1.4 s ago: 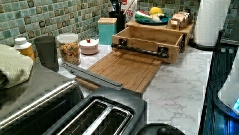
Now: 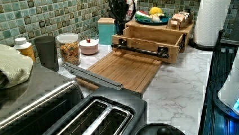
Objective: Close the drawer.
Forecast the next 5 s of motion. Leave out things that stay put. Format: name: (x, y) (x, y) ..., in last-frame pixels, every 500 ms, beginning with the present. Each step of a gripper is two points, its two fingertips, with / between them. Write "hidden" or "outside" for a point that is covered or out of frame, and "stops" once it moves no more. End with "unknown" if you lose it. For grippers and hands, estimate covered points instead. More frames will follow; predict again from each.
wooden drawer with black handle: (149, 42) (149, 42) (149, 42) (149, 42) (150, 40) (153, 38) (158, 33) stops
black robot gripper: (119, 35)/(121, 34) (119, 49)/(121, 49) (128, 65)/(130, 65) (127, 62)/(130, 62) (132, 57)/(134, 57) (136, 52)/(138, 52) (144, 45)/(146, 45) stops

